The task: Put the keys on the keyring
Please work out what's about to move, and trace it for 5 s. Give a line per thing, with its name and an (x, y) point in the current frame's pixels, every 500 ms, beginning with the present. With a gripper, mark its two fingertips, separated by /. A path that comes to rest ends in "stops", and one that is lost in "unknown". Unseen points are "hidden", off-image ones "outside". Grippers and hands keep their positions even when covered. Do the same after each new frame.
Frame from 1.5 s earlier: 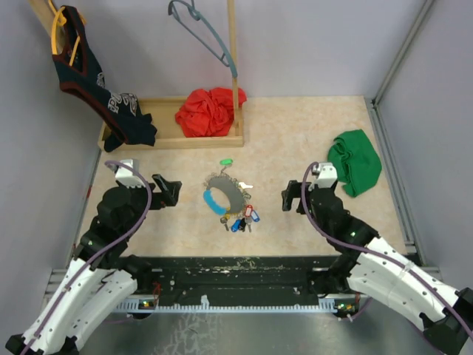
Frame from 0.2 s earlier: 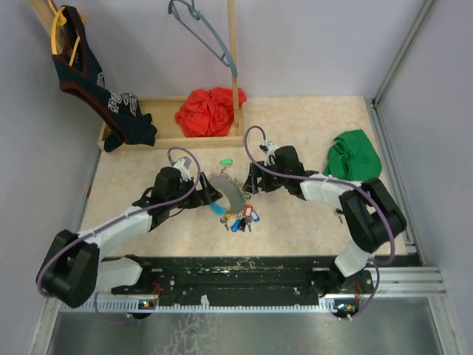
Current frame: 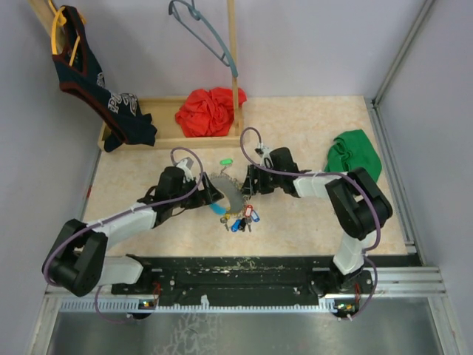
large keyring with blue handle and keys: (228, 198) (226, 197) (224, 196) (225, 195) (229, 195) (230, 197) (227, 199) (218, 199) (209, 194) (204, 187) (207, 193)
robot's left gripper: (205, 200)/(222, 195) (210, 200)/(225, 195) (210, 195)/(224, 188) (195, 187)/(209, 178) (208, 190)/(219, 181) (225, 182)/(236, 172) (228, 181)/(238, 173) (227, 176)/(236, 172) (214, 165)/(227, 168) (212, 166)/(225, 173) (218, 172)/(231, 179)
robot's right gripper: (240, 192)/(251, 190) (236, 194)/(241, 193) (238, 195)/(239, 195) (235, 191)/(236, 191) (241, 192)/(242, 192) (240, 194)/(241, 194) (240, 195)/(241, 195) (236, 196)/(240, 195) (234, 190)/(248, 181) (237, 195)/(252, 180) (233, 195)/(241, 185)

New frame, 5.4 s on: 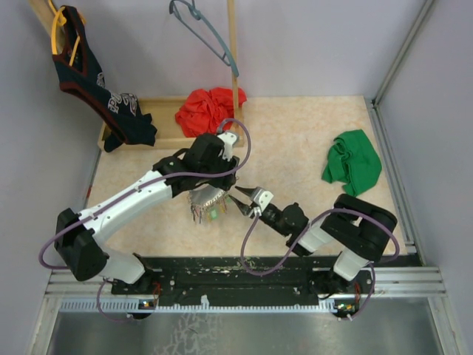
large keyring with blue handle and keys: (208, 195) (210, 195) (211, 194) (213, 196) (217, 201) (221, 207) (222, 215) stops
robot's left gripper: (221, 174)/(234, 181) (223, 175)/(235, 181) (225, 175)/(238, 180) (223, 175)/(237, 180) (224, 177)/(237, 181) (220, 185)/(234, 186) (214, 185)/(226, 187) (219, 190)/(227, 202) (228, 202)/(230, 211) (232, 199)/(233, 205) (233, 200)/(234, 204)
robot's right gripper: (229, 194)/(235, 186) (229, 190)/(233, 185) (229, 189)/(235, 183) (234, 185)/(235, 183) (235, 186)/(235, 185) (235, 194)/(236, 193) (238, 199)/(238, 198) stops

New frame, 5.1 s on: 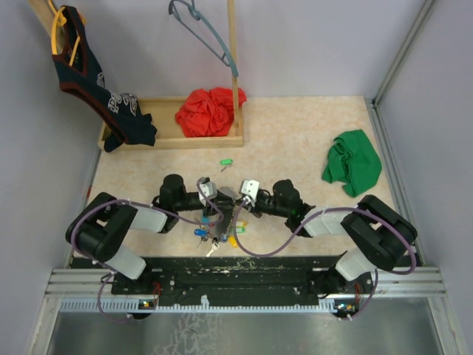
robot's left gripper: (233, 200)/(233, 206) (230, 196)/(231, 202) (232, 196)/(232, 200) (233, 200)/(233, 204) (235, 202)/(235, 202) (235, 201)/(235, 201) (236, 202)/(236, 202) (236, 203)/(236, 203) (229, 194)/(229, 198) (226, 192)/(227, 197) (229, 195)/(230, 200)
robot's right gripper: (235, 202)/(236, 201) (237, 202)/(237, 201) (236, 204)/(236, 203) (236, 204)/(236, 203) (236, 204)/(236, 203) (244, 200)/(246, 192) (240, 204)/(242, 196) (236, 202)/(237, 199) (238, 194)/(238, 193) (233, 193)/(233, 192) (231, 194)/(231, 193)

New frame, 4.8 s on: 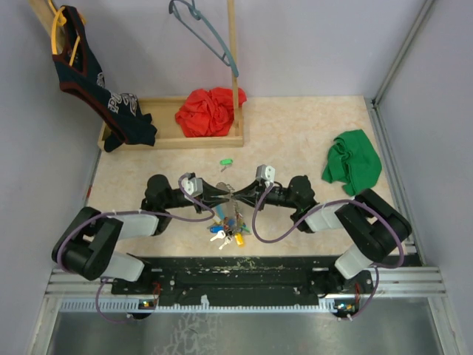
robot's left gripper: (228, 194)/(229, 199) (230, 196)/(230, 197) (230, 196)/(230, 196) (230, 189)/(231, 192) (228, 192)/(231, 196) (233, 196)/(238, 198) (236, 195)/(242, 197) (239, 195)/(244, 196) (237, 196)/(240, 197) (235, 196)/(238, 196) (233, 195)/(236, 196)
robot's right gripper: (232, 195)/(232, 194) (231, 195)/(231, 194) (231, 197)/(232, 194) (243, 194)/(245, 188) (243, 195)/(246, 188) (249, 196)/(254, 189) (254, 197)/(260, 191) (249, 193)/(255, 188) (243, 199)/(247, 195) (240, 200)/(242, 197) (240, 201)/(242, 199)

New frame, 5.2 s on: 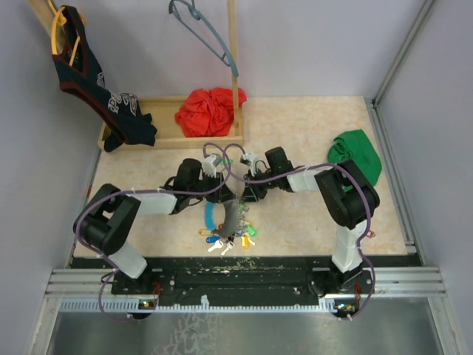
robot's right gripper: (240, 201)/(242, 198) (253, 195)/(257, 191) (256, 190)/(261, 186) (255, 190)/(260, 186) (254, 190)/(259, 185) (254, 190)/(259, 186) (253, 190)/(258, 186) (251, 193)/(255, 188) (247, 198)/(250, 193) (246, 198)/(248, 192) (241, 201)/(242, 195)

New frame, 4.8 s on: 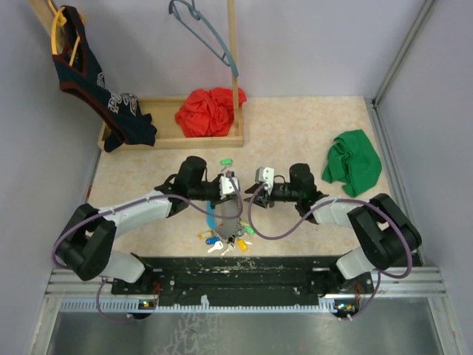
large keyring with blue handle and keys: (227, 218) (227, 218) (227, 218) (227, 217) (227, 216) (227, 215) (226, 214) (225, 214) (225, 214) (223, 213) (218, 211)
robot's left gripper: (239, 197)/(239, 197) (239, 198)/(239, 198) (239, 199)/(239, 199) (239, 198)/(239, 198) (226, 193)/(228, 200) (229, 194)/(230, 200) (230, 196)/(231, 199) (232, 196)/(232, 197) (233, 196)/(233, 198) (231, 195)/(231, 195) (220, 186)/(220, 186)
robot's right gripper: (243, 199)/(244, 192) (239, 197)/(239, 192) (240, 200)/(240, 196) (238, 199)/(238, 198) (233, 194)/(233, 194) (232, 194)/(232, 193) (232, 195)/(232, 194) (232, 196)/(232, 195) (233, 196)/(233, 196) (234, 197)/(234, 195) (234, 180)/(238, 170)

